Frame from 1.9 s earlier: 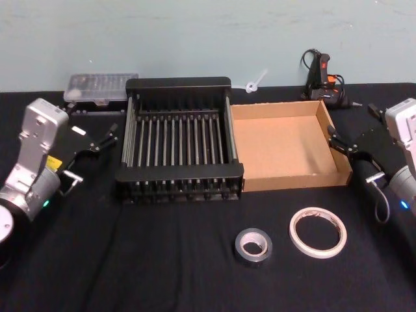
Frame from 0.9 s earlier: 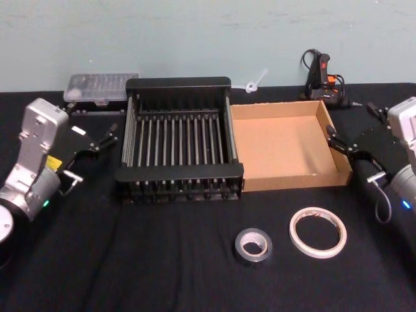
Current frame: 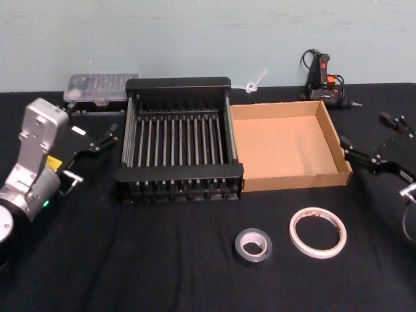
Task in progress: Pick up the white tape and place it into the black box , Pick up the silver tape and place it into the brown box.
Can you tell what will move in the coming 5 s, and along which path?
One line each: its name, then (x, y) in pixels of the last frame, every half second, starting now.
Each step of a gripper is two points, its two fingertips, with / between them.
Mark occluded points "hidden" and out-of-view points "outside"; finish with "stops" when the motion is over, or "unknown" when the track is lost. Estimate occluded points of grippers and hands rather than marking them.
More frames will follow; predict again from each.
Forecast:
robot's right gripper: (342, 138)/(379, 117) (334, 167)/(369, 147) (325, 197)/(357, 178) (320, 209)/(351, 190) (317, 216)/(348, 197) (316, 221)/(346, 201) (316, 221)/(346, 202) (316, 221)/(346, 202) (321, 218)/(341, 205) (329, 214)/(335, 210) (332, 213)/(335, 211)

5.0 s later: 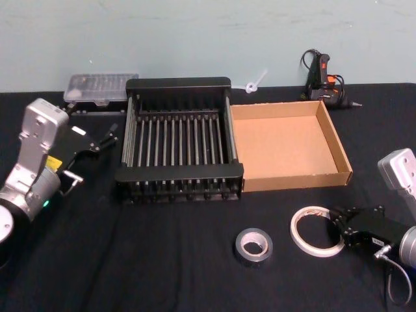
white tape roll: (318, 231) (318, 229) (321, 198) (317, 165) (299, 138) (272, 125) (242, 121) (216, 119) (210, 119) (206, 124) (200, 125)
robot's right gripper: (332, 213)/(335, 211) (332, 211)/(335, 209) (335, 189)/(338, 187) (336, 146)/(339, 144) (316, 118)/(319, 116) (287, 106)/(290, 104) (253, 100)/(255, 98) (224, 99)/(226, 97) (221, 99)/(223, 96) (218, 100)/(225, 94) (211, 106)/(230, 88)

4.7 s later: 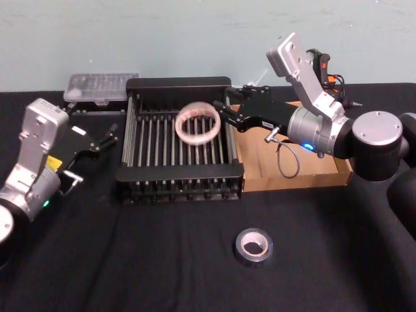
robot's right gripper: (215, 102)/(226, 92) (209, 108)/(232, 86) (208, 110)/(234, 85) (219, 105)/(247, 81) (242, 124)/(270, 99) (257, 164)/(284, 138) (256, 205)/(282, 177) (256, 229)/(280, 200) (255, 239)/(276, 210) (254, 246)/(275, 217) (251, 248)/(272, 218)

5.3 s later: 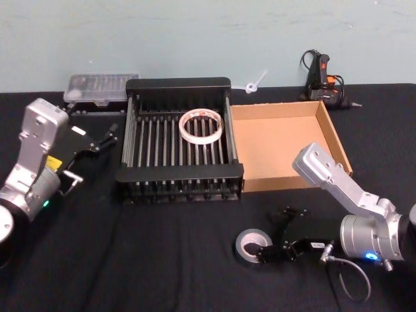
silver tape roll: (254, 248) (254, 248) (254, 247) (257, 247) (260, 248) (259, 248) (263, 211) (278, 156) (286, 139) (290, 135) (289, 140)
robot's right gripper: (251, 249)/(272, 219) (251, 249)/(271, 220) (253, 247)/(269, 223) (256, 243)/(267, 227) (261, 237)/(265, 232) (261, 236)/(265, 231) (266, 200)/(270, 194) (283, 142)/(289, 138) (294, 125)/(300, 122) (295, 124)/(301, 121) (290, 126)/(303, 119)

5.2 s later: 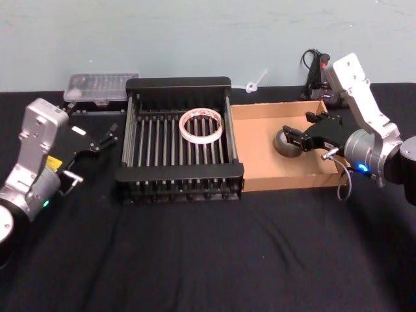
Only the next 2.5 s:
robot's right gripper: (286, 128)/(306, 117) (281, 131)/(312, 114) (303, 104)/(340, 89) (320, 106)/(361, 95) stops

